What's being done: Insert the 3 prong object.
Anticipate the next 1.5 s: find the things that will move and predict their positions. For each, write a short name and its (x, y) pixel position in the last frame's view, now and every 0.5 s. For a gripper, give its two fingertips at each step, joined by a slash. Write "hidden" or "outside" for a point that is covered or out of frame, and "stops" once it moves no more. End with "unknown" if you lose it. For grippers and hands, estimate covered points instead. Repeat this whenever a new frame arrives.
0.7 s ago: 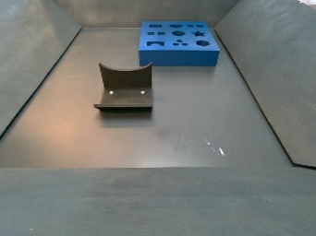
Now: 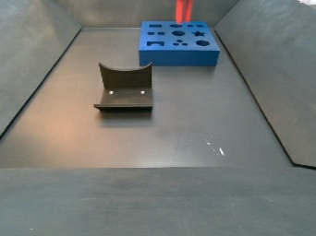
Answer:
red three-prong peg: (184, 3) (185, 16) (184, 20) (182, 24)
robot gripper: outside (175, 12)/(197, 15) (174, 17)/(196, 19) (173, 22)/(194, 24)

